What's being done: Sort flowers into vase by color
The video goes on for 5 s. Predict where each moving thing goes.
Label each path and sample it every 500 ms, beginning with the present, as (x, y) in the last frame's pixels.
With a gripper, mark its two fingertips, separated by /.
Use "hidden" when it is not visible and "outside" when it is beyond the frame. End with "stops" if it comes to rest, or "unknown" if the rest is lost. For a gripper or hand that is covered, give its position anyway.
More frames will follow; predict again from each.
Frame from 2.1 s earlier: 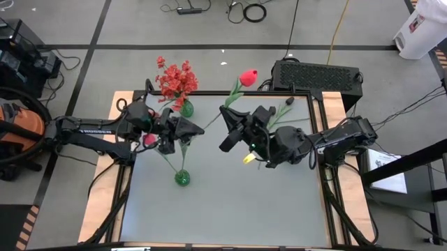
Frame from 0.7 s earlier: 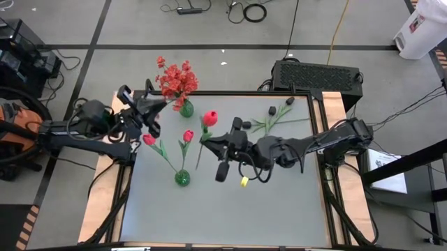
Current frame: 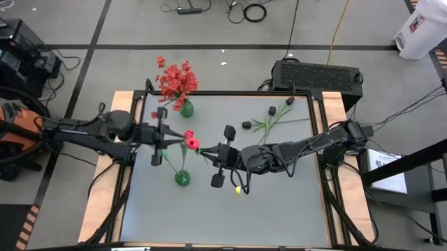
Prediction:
red tulip: (197, 150) (193, 155) (193, 157) (193, 159) (193, 159) (172, 155) (156, 154) (164, 160) (172, 160) (173, 162) (174, 165)
robot's left gripper: (185, 138)/(185, 140) (189, 152)/(188, 155) (195, 148)/(192, 158) (199, 155)/(195, 165) (201, 159)/(198, 165) (185, 158)/(184, 159) (163, 160)/(163, 161) (170, 164)/(169, 165) (176, 161)/(176, 162) (178, 163)/(178, 164) (180, 167)/(180, 167)
robot's right gripper: (198, 149)/(198, 149) (198, 154)/(198, 154) (198, 157)/(198, 157) (198, 157)/(198, 157) (197, 159)/(197, 159) (198, 163)/(199, 160) (203, 170)/(204, 167) (208, 174)/(209, 170) (210, 175)/(211, 171) stops

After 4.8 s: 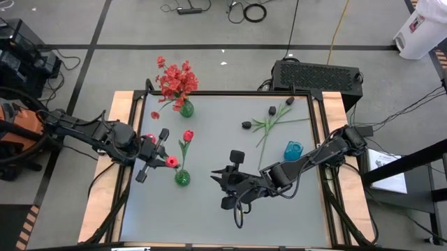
red tulip: (174, 165) (175, 165) (175, 165) (175, 165) (174, 165) (175, 166) (177, 167) (196, 179) stops
robot's left gripper: (178, 166)/(178, 166) (180, 167)/(180, 167) (180, 167)/(180, 168) (181, 167)/(180, 167) (179, 166)/(179, 167) (177, 166)/(177, 167) (180, 168)/(180, 169) (181, 161)/(178, 169) (173, 145)/(170, 155) (172, 115)/(175, 124) (169, 104)/(172, 113)
robot's right gripper: (211, 175)/(212, 172) (211, 175)/(212, 172) (214, 175)/(214, 172) (214, 175)/(214, 172) (214, 175)/(214, 172) (214, 175)/(214, 172) (214, 175)/(214, 172) (214, 175)/(215, 171) (214, 175)/(215, 172) (216, 173)/(217, 170) (234, 139)/(236, 136)

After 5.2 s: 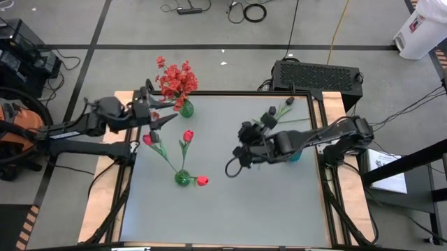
robot's left gripper: (175, 106)/(177, 115) (191, 91)/(193, 100) (199, 92)/(200, 101) (178, 95)/(179, 104) (166, 105)/(167, 114) stops
robot's right gripper: (242, 128)/(244, 126) (268, 113)/(270, 111) (269, 114)/(271, 112) (280, 114)/(283, 112) (275, 128)/(277, 125) (274, 127)/(276, 126) (275, 125)/(277, 124) (271, 120)/(274, 120) (269, 129)/(272, 129) (267, 129)/(270, 128) (267, 125)/(269, 125)

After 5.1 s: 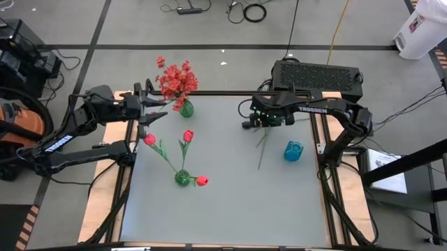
black tulip: (267, 133) (267, 133) (267, 133) (267, 133) (266, 133) (266, 133) (265, 134) (264, 122) (274, 112) (284, 102) (290, 104)
robot's right gripper: (267, 125)/(269, 125) (266, 130)/(269, 130) (265, 133)/(267, 133) (266, 133)/(268, 133) (264, 133)/(266, 133) (265, 133)/(265, 133) (265, 133)/(265, 133) (263, 124)/(263, 124) (266, 115)/(266, 115) (282, 110)/(282, 110) (291, 113)/(291, 113)

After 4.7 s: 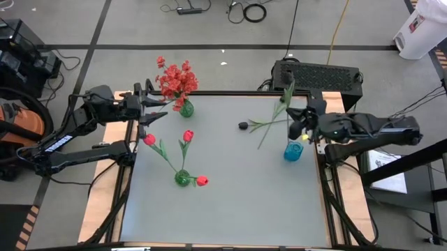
black tulip: (288, 100) (292, 107) (291, 115) (291, 121) (294, 127) (294, 129) (293, 132) (292, 135) stops
robot's right gripper: (287, 109)/(287, 109) (292, 118)/(292, 118) (291, 123)/(291, 123) (290, 130)/(290, 130) (292, 138)/(292, 138) (292, 139)/(292, 139) (291, 140)/(291, 140) (290, 143)/(293, 138) (292, 142)/(297, 132) (302, 127)/(308, 116) (321, 95)/(330, 86)

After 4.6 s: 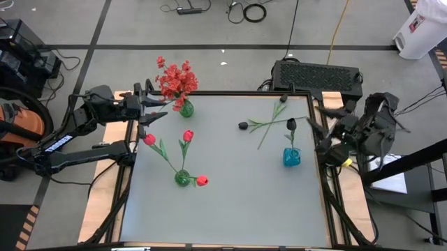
robot's right gripper: (306, 120)/(313, 109) (324, 91)/(333, 82) (319, 98)/(327, 90) (318, 99)/(325, 91) (316, 99)/(323, 92) (309, 101)/(316, 93) (307, 106)/(312, 98) (300, 106)/(303, 98) (301, 102)/(304, 94) (291, 104)/(293, 97) (281, 106)/(283, 100)

